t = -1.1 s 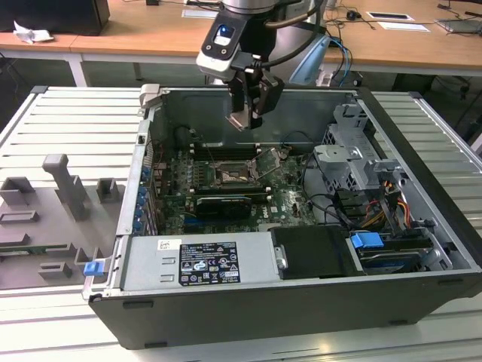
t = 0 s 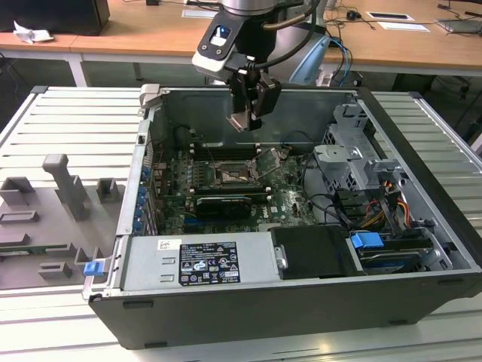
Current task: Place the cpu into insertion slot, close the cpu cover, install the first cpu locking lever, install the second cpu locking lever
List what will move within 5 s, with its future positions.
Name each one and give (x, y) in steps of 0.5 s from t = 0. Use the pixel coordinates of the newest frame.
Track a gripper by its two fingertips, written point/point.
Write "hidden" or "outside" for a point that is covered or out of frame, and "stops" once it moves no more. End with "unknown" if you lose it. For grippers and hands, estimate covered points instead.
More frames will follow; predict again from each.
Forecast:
silver CPU chip: (245, 120) (245, 121) (245, 121) (245, 122) (245, 123) (246, 124) (246, 126) (246, 127) (245, 129) stops
gripper: (253, 132)/(240, 117) (253, 133)/(241, 118) (252, 134)/(241, 118) (252, 134)/(242, 119) (251, 135)/(243, 120) (251, 138)/(242, 122) (250, 139)/(243, 123) (250, 140)/(244, 124) stops

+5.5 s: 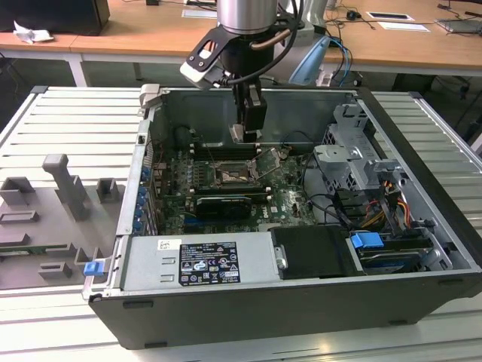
silver CPU chip: (245, 133) (245, 134) (244, 135) (244, 137) (244, 138) (244, 139) (244, 141) stops
gripper: (249, 145)/(244, 128) (249, 146)/(244, 130) (249, 147)/(243, 131) (249, 149)/(243, 132) (248, 150)/(243, 134) (247, 151)/(243, 135) (247, 153)/(243, 137) stops

